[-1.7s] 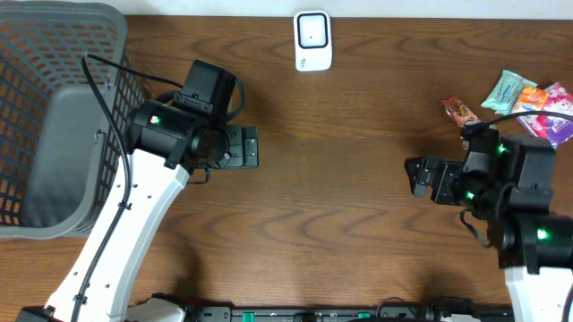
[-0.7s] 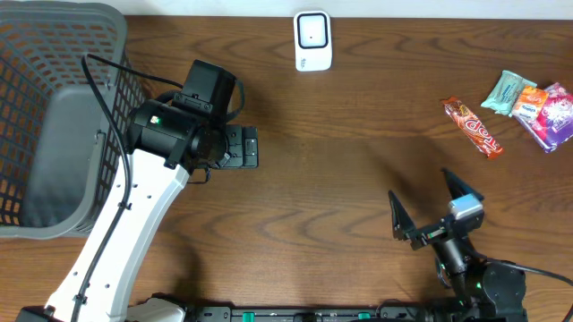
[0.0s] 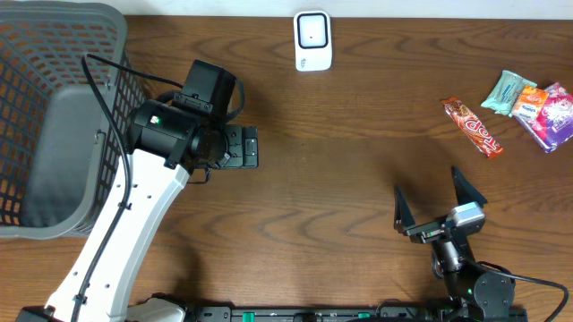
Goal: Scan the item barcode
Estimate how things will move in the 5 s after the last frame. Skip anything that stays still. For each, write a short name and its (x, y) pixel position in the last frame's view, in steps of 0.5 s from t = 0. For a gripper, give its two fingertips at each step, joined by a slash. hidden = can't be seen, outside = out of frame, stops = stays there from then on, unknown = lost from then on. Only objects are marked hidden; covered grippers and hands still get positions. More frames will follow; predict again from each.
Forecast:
robot's right gripper: (397, 185)/(448, 168) (401, 183)/(451, 170) (395, 189)/(442, 179) (402, 187)/(450, 179) stops

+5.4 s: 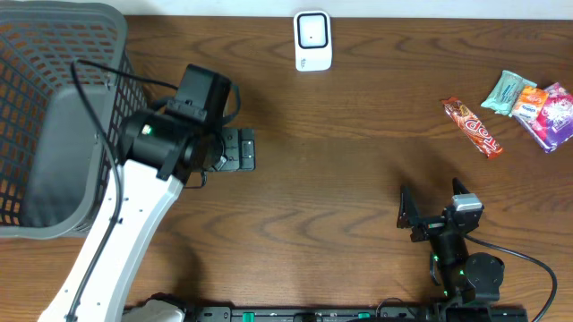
robot's left gripper: (198, 149)/(248, 151) (194, 161)/(240, 163) (163, 169)/(208, 165) (162, 166)/(208, 168) (160, 172)/(206, 176) (158, 175)/(206, 180) (165, 178)/(212, 187) stops

